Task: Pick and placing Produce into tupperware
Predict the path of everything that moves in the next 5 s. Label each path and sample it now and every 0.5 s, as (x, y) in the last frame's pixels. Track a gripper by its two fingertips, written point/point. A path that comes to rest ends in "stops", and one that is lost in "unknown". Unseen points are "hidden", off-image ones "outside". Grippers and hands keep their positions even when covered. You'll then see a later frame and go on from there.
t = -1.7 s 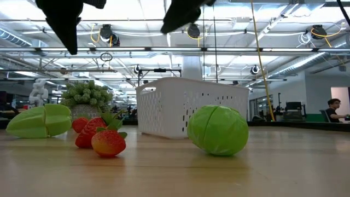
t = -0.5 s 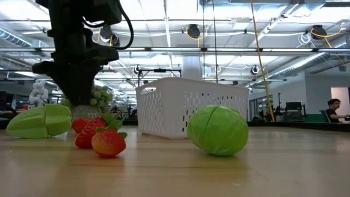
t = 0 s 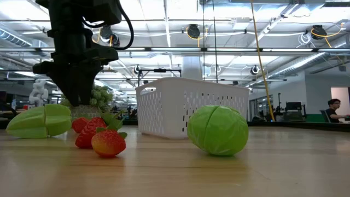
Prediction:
small red strawberry: (80, 125) (83, 125) (86, 125) (86, 125) (89, 125) (89, 125) (90, 125) (90, 125) (98, 100) (131, 49) (160, 69)
robot's left gripper: (76, 107)/(87, 106) (75, 108)/(94, 106) (71, 122)/(90, 121) (76, 133)/(95, 133) (81, 131)/(98, 131) (81, 130)/(99, 131) (83, 131)/(97, 131) (86, 130)/(97, 130) (88, 110)/(100, 107) (128, 56)/(138, 47) (168, 67)/(179, 60)

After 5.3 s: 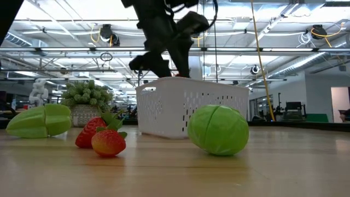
robot's left gripper: (175, 89)/(187, 83) (172, 94)/(185, 87) (173, 105)/(186, 99) (174, 106)/(187, 100) (175, 106)/(188, 101) (182, 104)/(194, 98) (181, 104)/(195, 97) (184, 101)/(202, 91) (193, 30)/(202, 16) (125, 23)/(130, 12) (70, 52)/(73, 51)

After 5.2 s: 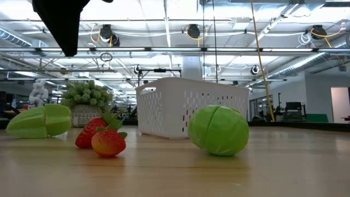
green starfruit: (40, 121) (40, 121) (40, 121) (40, 121) (45, 120) (52, 120) (62, 121) (72, 121) (77, 120) (79, 121) (80, 122)
robot's left gripper: (70, 58)/(72, 57) (49, 59)/(53, 59) (14, 81)/(16, 89) (28, 106)/(27, 117) (41, 112)/(41, 122) (41, 123)/(42, 132) (53, 125)/(54, 131) (58, 125)/(60, 130) (62, 125)/(65, 130) (64, 125)/(67, 130) (65, 123)/(69, 131)

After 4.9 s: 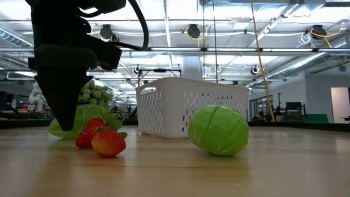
green starfruit: (80, 121) (80, 122) (80, 122) (81, 121) (85, 117) (99, 67) (123, 52) (153, 59) (177, 67) (176, 78) hidden
robot's left gripper: (64, 124)/(67, 131) (82, 124)/(89, 130) (79, 126)/(84, 130) (81, 125)/(85, 129) (86, 121)/(91, 124) (93, 78)/(97, 76) (127, 35)/(134, 27) (162, 43)/(171, 33) (173, 81)/(183, 73) (171, 87)/(182, 76) (170, 107)/(182, 101)

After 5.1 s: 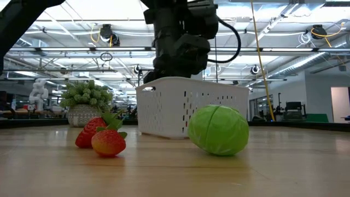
robot's left gripper: (170, 111)/(182, 104) (168, 118)/(181, 114) (169, 118)/(181, 114) (167, 118)/(184, 112) (172, 102)/(190, 93) (156, 65)/(175, 51) (121, 46)/(136, 32) (72, 29)/(87, 6) outside outside outside
robot's right gripper: outside outside outside outside outside outside outside outside outside (249, 17)/(245, 20) (246, 16)/(242, 19)

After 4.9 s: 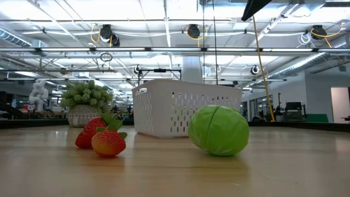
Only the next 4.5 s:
small round pink fruit: hidden hidden hidden hidden hidden hidden hidden (27, 63) (127, 53) (167, 57)
robot's left gripper: outside outside outside outside outside outside outside (39, 81)/(50, 71) (134, 61)/(141, 53) (172, 62)/(178, 55)
robot's right gripper: (247, 16)/(243, 20) (246, 16)/(242, 19) (241, 12)/(237, 16) (240, 12)/(237, 15) (240, 12)/(237, 15) (240, 12)/(237, 15) (240, 11)/(236, 15) (240, 11)/(236, 15) (239, 11)/(234, 14) outside

